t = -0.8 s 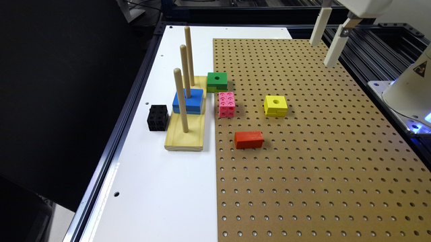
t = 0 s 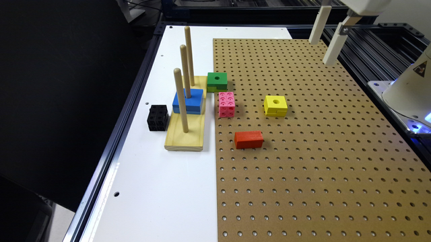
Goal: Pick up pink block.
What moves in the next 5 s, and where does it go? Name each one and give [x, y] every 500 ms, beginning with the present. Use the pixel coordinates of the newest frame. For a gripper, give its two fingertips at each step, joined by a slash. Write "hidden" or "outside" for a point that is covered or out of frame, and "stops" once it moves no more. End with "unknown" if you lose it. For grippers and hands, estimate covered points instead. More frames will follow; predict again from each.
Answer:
white robot gripper: [327, 63]/[312, 42] [322, 61]/[307, 40] [293, 65]/[283, 43] [283, 64]/[274, 43] [274, 63]/[267, 42] [261, 65]/[255, 43] [251, 65]/[245, 44] [244, 74]/[240, 52] [241, 88]/[238, 66] [237, 97]/[233, 75] [235, 101]/[232, 79]

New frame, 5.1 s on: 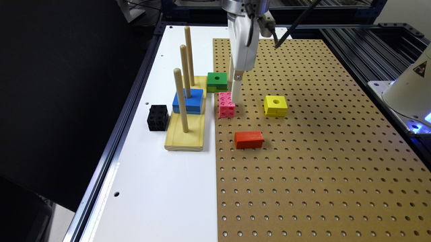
pink block: [227, 105] [227, 105] [227, 105] [227, 105] [227, 105] [227, 105] [227, 105] [227, 104] [226, 97] [227, 88] [229, 73]
white robot gripper: [234, 101]/[232, 79] [232, 112]/[229, 89] [230, 116]/[227, 93] [228, 117]/[226, 95] [227, 120]/[225, 97] [226, 123]/[224, 100] [226, 121]/[225, 102] [225, 118]/[224, 102] [225, 111]/[224, 94] [225, 102]/[225, 85] [228, 88]/[227, 71]

